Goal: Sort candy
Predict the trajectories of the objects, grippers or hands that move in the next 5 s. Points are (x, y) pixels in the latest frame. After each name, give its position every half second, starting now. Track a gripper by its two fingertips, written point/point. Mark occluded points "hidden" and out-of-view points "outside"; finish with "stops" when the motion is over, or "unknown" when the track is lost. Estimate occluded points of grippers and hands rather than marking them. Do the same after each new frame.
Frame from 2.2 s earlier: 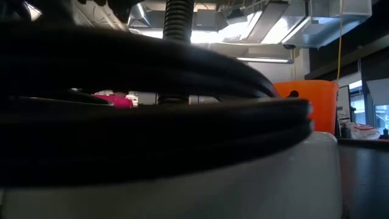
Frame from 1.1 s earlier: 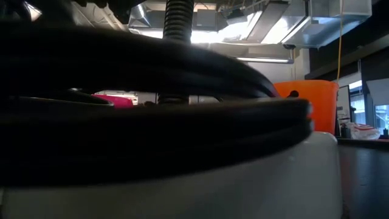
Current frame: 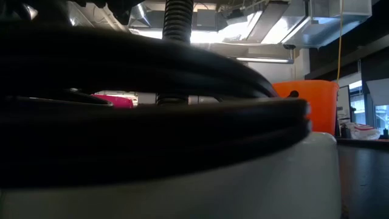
brown wrapped candy bar: hidden hidden (385, 96) (325, 59) (260, 33) (226, 17) (215, 9) (216, 7) (215, 8) (211, 10) hidden
left gripper: outside outside outside outside outside outside (194, 10)/(190, 0) (205, 12)/(201, 0) (205, 12)/(203, 0) (204, 11)/(205, 3) outside
right gripper: outside outside outside outside (279, 48)/(279, 41) (239, 33)/(241, 26) (225, 26)/(226, 20) (224, 24)/(226, 18) (222, 25)/(224, 19) (218, 29)/(231, 9) outside

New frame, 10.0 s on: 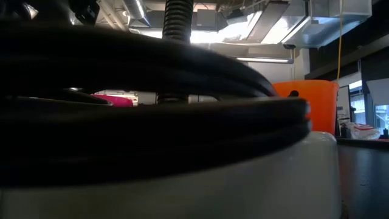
green wrapped candy: hidden hidden hidden hidden (260, 17) (247, 23) (226, 32) (227, 33) (220, 19) (215, 10) (215, 6)
right gripper: outside outside outside outside (255, 10)/(258, 5) (242, 16)/(245, 12) (221, 26)/(223, 22) (225, 27)/(227, 23) (221, 11)/(222, 6) (218, 5)/(218, 1) (219, 2)/(218, 0)

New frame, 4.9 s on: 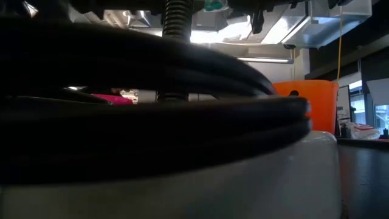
green wrapped candy: (215, 5) (215, 9) (216, 10) (218, 12) (217, 9) (217, 8) (218, 8) (218, 10) (219, 16) (219, 18) (219, 20)
left gripper: (205, 6)/(202, 0) (214, 18)/(210, 0) (213, 21)/(210, 1) (213, 22)/(211, 4) (214, 18)/(211, 1) (213, 21)/(213, 6) (212, 20)/(213, 9) (213, 17)/(214, 8) (212, 18)/(214, 6) (211, 19)/(214, 6) (211, 22)/(215, 9)
right gripper: (219, 2)/(219, 0) (217, 3)/(217, 0) (216, 4)/(216, 0) (216, 5)/(216, 1) (219, 4)/(219, 0) (220, 3)/(220, 0) (222, 9)/(221, 0) (222, 13)/(220, 0) (216, 11)/(218, 1) stops

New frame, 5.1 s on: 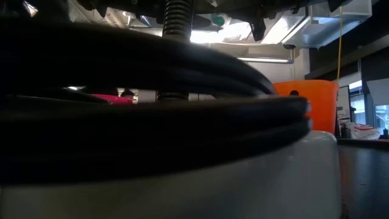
green wrapped candy: (219, 20) (218, 20) (218, 20) (220, 19) (222, 16) (222, 16) (222, 16) (222, 16) (223, 16) (225, 12) hidden
left gripper: (211, 23)/(215, 9) (211, 19)/(214, 11) (211, 18)/(213, 13) (211, 22)/(212, 18) (210, 26)/(211, 23) (210, 27)/(210, 24) (210, 27)/(210, 24) (210, 27)/(210, 24) (209, 27)/(210, 23) (200, 28)/(201, 23) (177, 35)/(179, 31)
right gripper: (215, 12)/(218, 5) (215, 12)/(218, 6) (215, 11)/(220, 11) (219, 9)/(224, 18) (226, 8)/(226, 20) (230, 9)/(227, 20) (231, 10)/(227, 19) (231, 10)/(227, 19) (231, 10)/(227, 19) (235, 10)/(231, 17) (250, 7)/(248, 12)

